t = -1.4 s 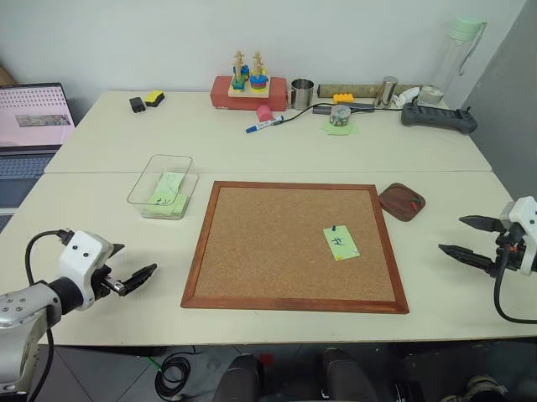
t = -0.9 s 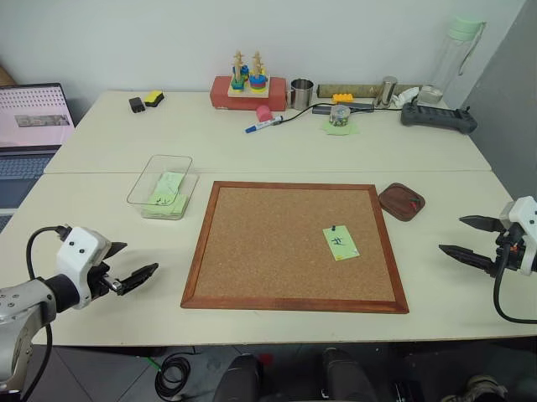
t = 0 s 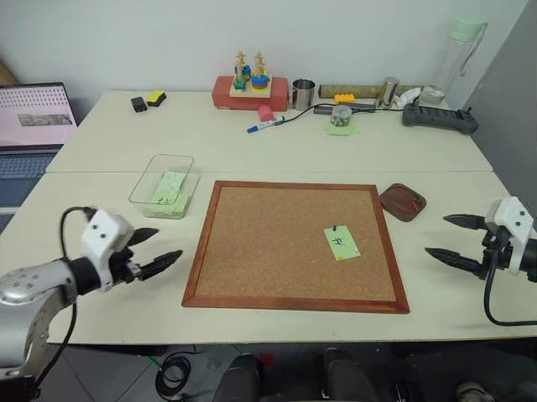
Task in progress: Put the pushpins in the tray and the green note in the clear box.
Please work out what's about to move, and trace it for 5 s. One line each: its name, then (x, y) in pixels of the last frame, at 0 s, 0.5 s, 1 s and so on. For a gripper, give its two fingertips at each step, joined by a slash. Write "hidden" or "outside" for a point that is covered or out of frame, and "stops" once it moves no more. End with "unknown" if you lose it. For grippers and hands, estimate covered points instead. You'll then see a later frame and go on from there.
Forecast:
black pushpin: (334, 228) (334, 228) (334, 228) (334, 228) (334, 228) (332, 223) (338, 203) hidden hidden (392, 195) (392, 195)
left gripper: (183, 250)/(159, 230) (228, 251)/(214, 239) (273, 253)/(268, 247) (291, 253)/(290, 250) (290, 253)/(289, 250) stops
right gripper: (425, 249)/(443, 218) (385, 245)/(400, 215) (346, 241)/(358, 211) (329, 237)/(336, 216) (329, 229)/(331, 223) (329, 223)/(330, 220) (348, 202)/(349, 199) (396, 200)/(397, 196) (378, 223)/(381, 210) (360, 246)/(365, 225) (353, 251)/(356, 236)

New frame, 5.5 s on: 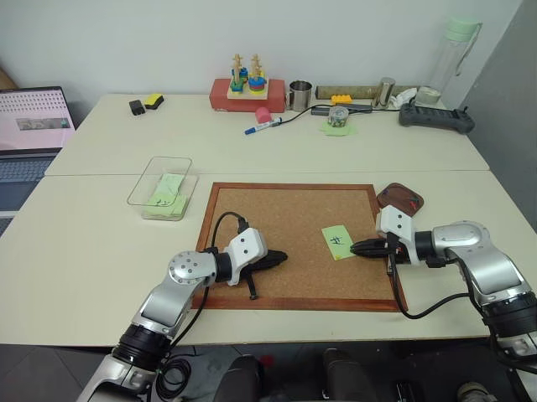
green paper note: (341, 243) (338, 243) (338, 243) (338, 243) (338, 243) (338, 243) (338, 243) (338, 243) (340, 228) (336, 212) (327, 208)
white pushpin: (354, 250) (354, 241) hidden (393, 201) hidden hidden hidden (393, 201) (393, 201) hidden (393, 201)
yellow pushpin: (339, 257) (339, 257) (339, 257) (339, 257) (339, 257) (339, 257) (339, 256) (338, 256) (339, 242) (336, 230) (329, 230)
left gripper: (288, 257)/(287, 255) (288, 258)/(286, 255) (288, 258)/(286, 255) (288, 259)/(286, 256) (288, 259)/(286, 256) (288, 259)/(286, 256) (288, 259)/(287, 256) (288, 259)/(287, 256) (294, 254)/(290, 250) (318, 234)/(307, 229) (335, 212)/(328, 211)
right gripper: (350, 250)/(351, 246) (352, 241)/(352, 238) (383, 194)/(383, 192) (390, 200)/(389, 192) (368, 231)/(371, 214) (346, 257)/(350, 237) (341, 258)/(344, 245) (337, 258)/(338, 252) (337, 244)/(338, 239) (334, 233)/(335, 228) (326, 232)/(327, 227)

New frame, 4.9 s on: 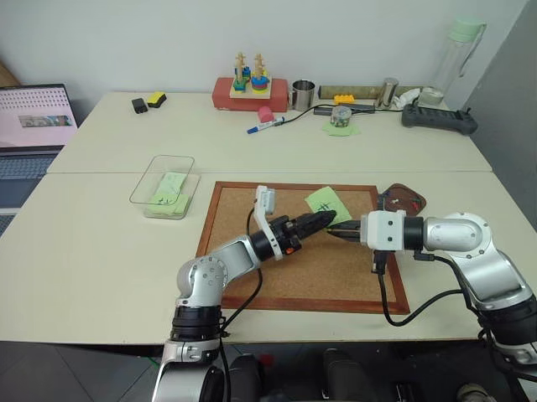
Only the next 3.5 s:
green paper note: (328, 208) (325, 211) (321, 214) (306, 206) (297, 204) (232, 183) (160, 163) (153, 176)
yellow pushpin: (330, 229) (326, 232) (327, 223) hidden (400, 203) hidden hidden hidden
left gripper: (336, 213)/(329, 212) (330, 209)/(326, 208) (327, 210)/(325, 208) (310, 200)/(308, 199) (301, 199)/(299, 198) (236, 179)/(234, 178) (166, 160)/(163, 159) (152, 158)/(140, 156)
right gripper: (326, 232)/(327, 227) (323, 234)/(324, 229) (324, 225)/(325, 221) (387, 195)/(388, 191) (401, 211)/(401, 198) (370, 192)/(376, 170) (333, 201)/(339, 174) (317, 213)/(321, 185)

